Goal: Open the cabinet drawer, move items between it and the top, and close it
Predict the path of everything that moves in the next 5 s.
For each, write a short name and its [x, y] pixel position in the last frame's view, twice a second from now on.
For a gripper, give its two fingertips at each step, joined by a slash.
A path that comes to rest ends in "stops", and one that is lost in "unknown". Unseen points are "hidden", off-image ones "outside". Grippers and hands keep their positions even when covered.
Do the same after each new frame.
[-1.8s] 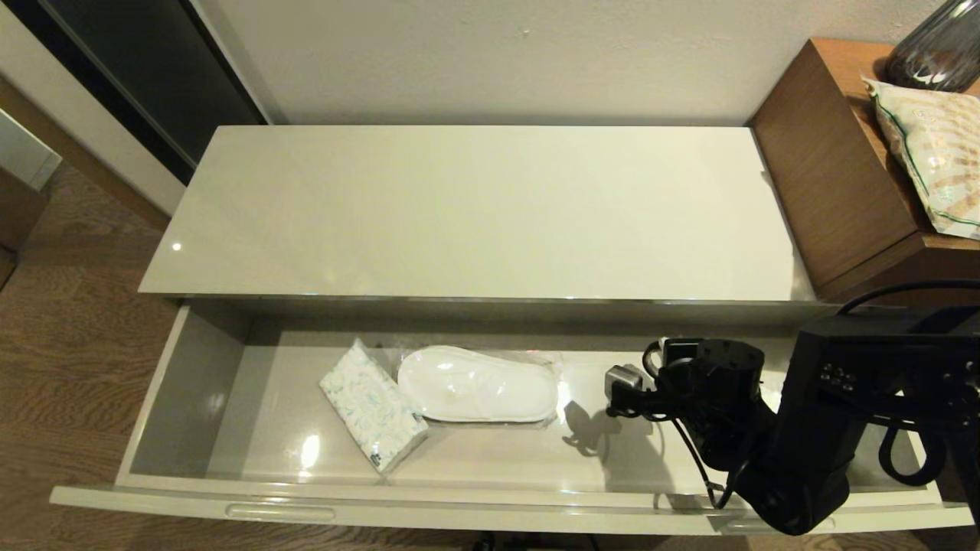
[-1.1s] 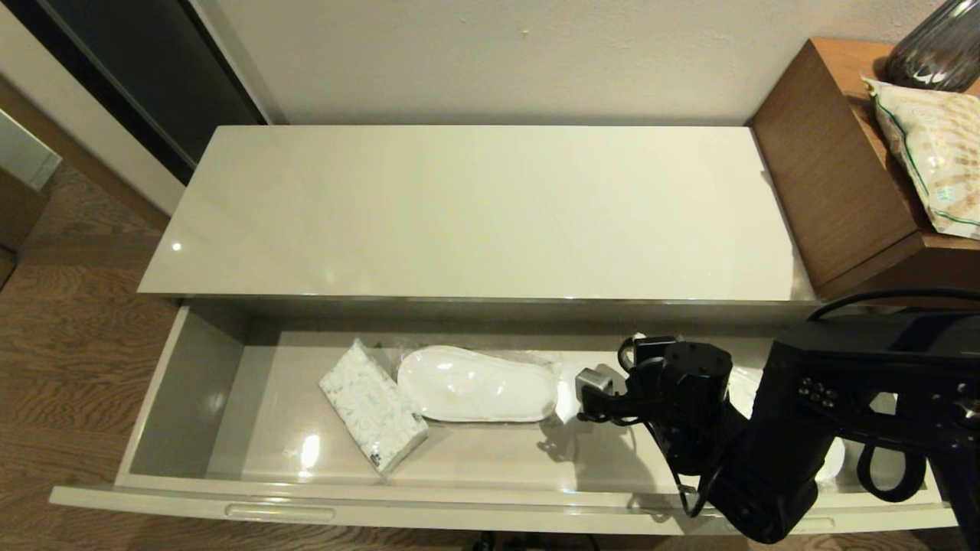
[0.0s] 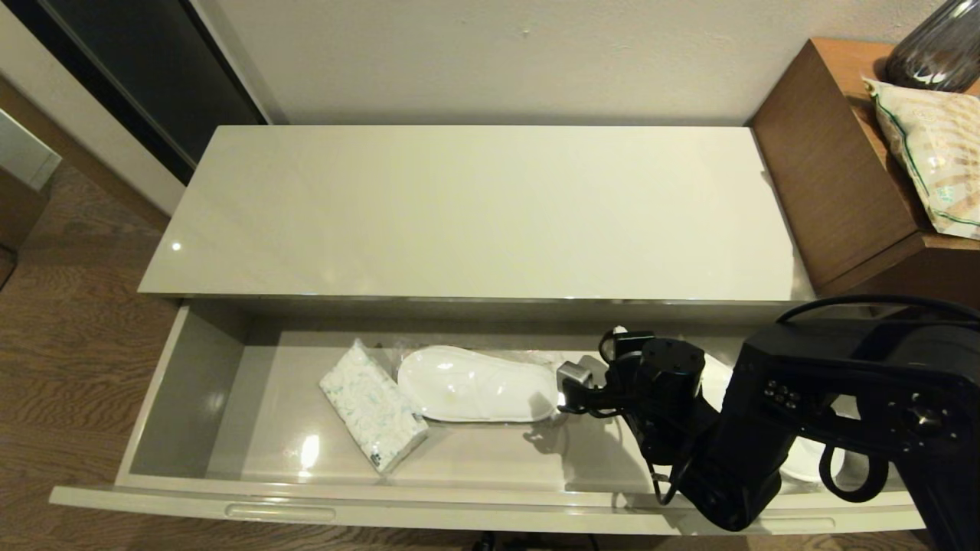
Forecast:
black tape roll: [617, 349] [610, 350] [605, 352] [595, 354] [590, 358] [585, 362] [581, 365] [574, 354] stops
robot's right gripper: [613, 335]/[613, 331] [606, 334]/[606, 330] [600, 339]/[600, 335] [589, 341]/[589, 338] [583, 347]/[583, 343] [576, 348]/[575, 345] [574, 355]/[574, 352] [569, 342]/[569, 339] stops

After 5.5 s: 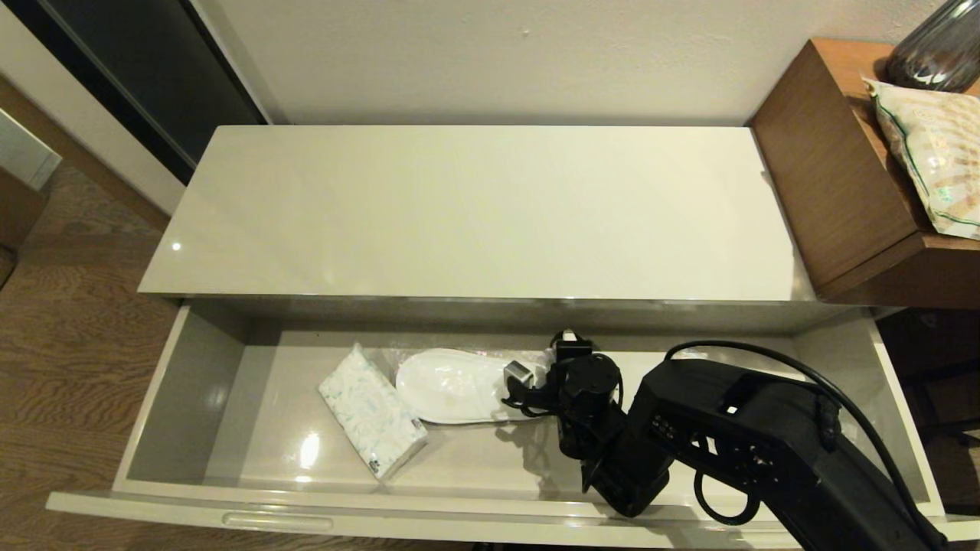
robot's right gripper: [563, 336]/[563, 333] [561, 337]/[561, 333] [556, 348]/[556, 319] [554, 355]/[554, 316] [549, 357]/[549, 315] [544, 338]/[548, 291] [545, 327]/[554, 275] [561, 350]/[571, 295] [562, 356]/[572, 300] [584, 313]/[613, 254] [636, 222]/[710, 152]

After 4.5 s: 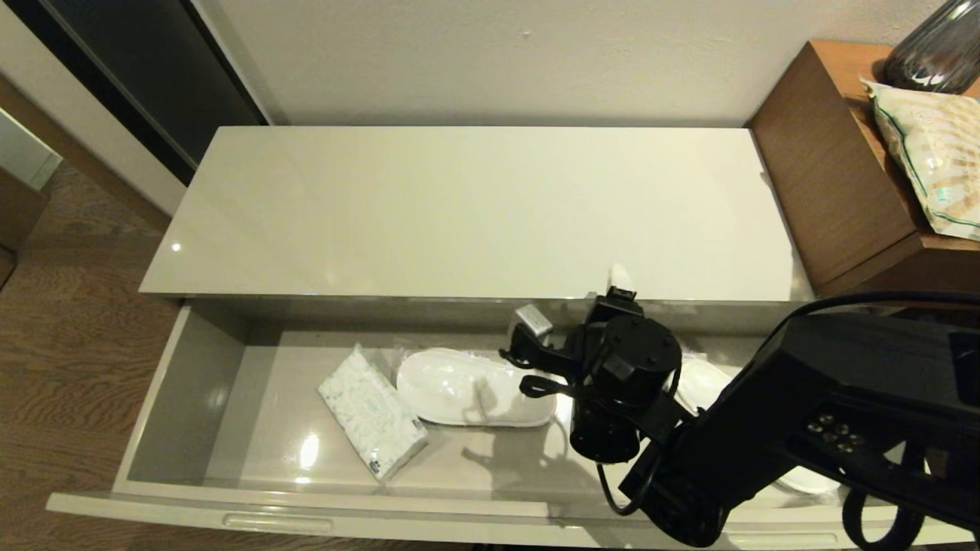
robot's right gripper: [583, 317]/[610, 258] [630, 231]/[699, 162] [784, 32]/outside outside outside outside outside outside outside outside outside

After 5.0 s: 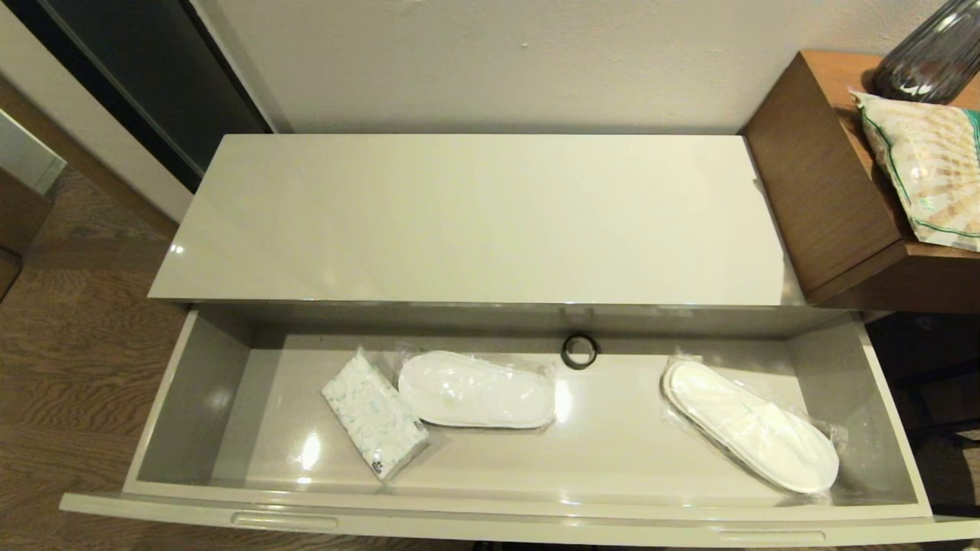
black tape roll: [579, 350] [579, 350] [579, 350] [579, 350] [579, 350] [579, 350] [579, 350] [579, 350] [579, 350] [576, 322] hidden
glossy cream cabinet drawer: [521, 424] [521, 424] [521, 424] [521, 424] [521, 424] [521, 424] [521, 424] [521, 424] [521, 424] [523, 394] [524, 352]
robot's right gripper: outside outside outside outside outside outside outside outside outside [737, 496]/[739, 497] [742, 403]/[744, 405]

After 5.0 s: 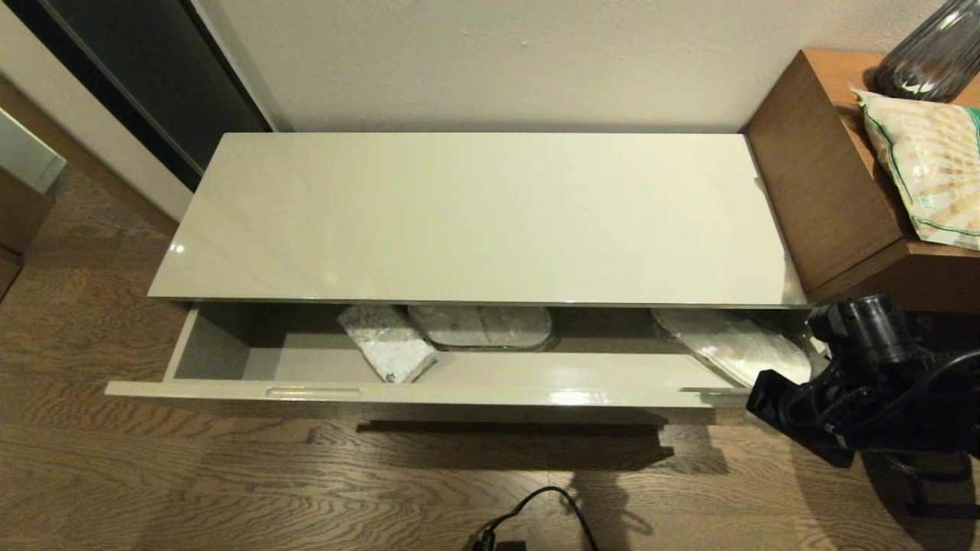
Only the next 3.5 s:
robot's right gripper: [742, 403]/[744, 405] [760, 311]/[762, 312] [780, 304]/[782, 305] outside outside outside outside outside

